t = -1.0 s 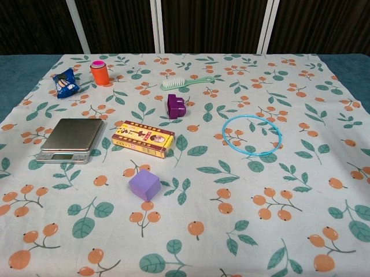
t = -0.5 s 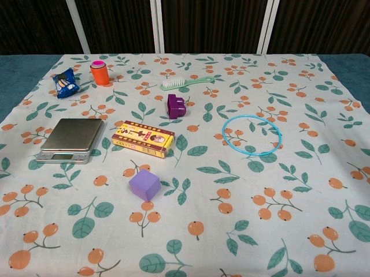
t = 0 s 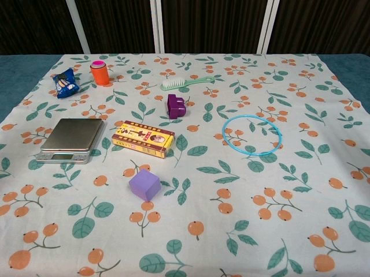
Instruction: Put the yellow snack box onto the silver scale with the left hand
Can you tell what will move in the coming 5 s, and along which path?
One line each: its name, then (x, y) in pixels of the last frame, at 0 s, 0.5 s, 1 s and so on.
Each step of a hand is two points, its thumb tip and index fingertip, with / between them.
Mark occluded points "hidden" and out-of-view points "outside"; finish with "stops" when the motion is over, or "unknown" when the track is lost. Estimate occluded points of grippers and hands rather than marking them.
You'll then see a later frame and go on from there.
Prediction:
left robot hand: outside outside (0, 163)/(20, 124) (0, 180)/(39, 152) (1, 180)/(42, 153) (2, 177)/(43, 150) (3, 177)/(43, 151) (2, 179)/(44, 151) (9, 168)/(50, 136) (46, 138)/(89, 77) (80, 123)/(126, 63)

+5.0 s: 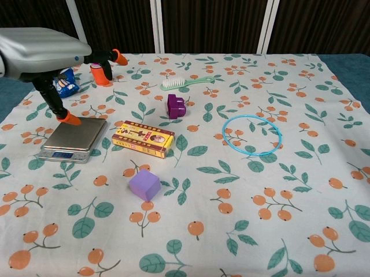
yellow snack box: (143, 139) (143, 139) (143, 139) (143, 139) (143, 140) (141, 132) (111, 114) (84, 112) (74, 123) (70, 128) (68, 129)
left robot hand: (80, 123)/(126, 63) (109, 140)/(144, 95) (124, 145)/(151, 109) (130, 148)/(154, 118) (133, 150)/(154, 126) (133, 143)/(152, 120) (104, 124)/(122, 102) (76, 122)/(95, 101) (67, 134)/(88, 111) (63, 142)/(87, 114) (62, 133)/(96, 91)

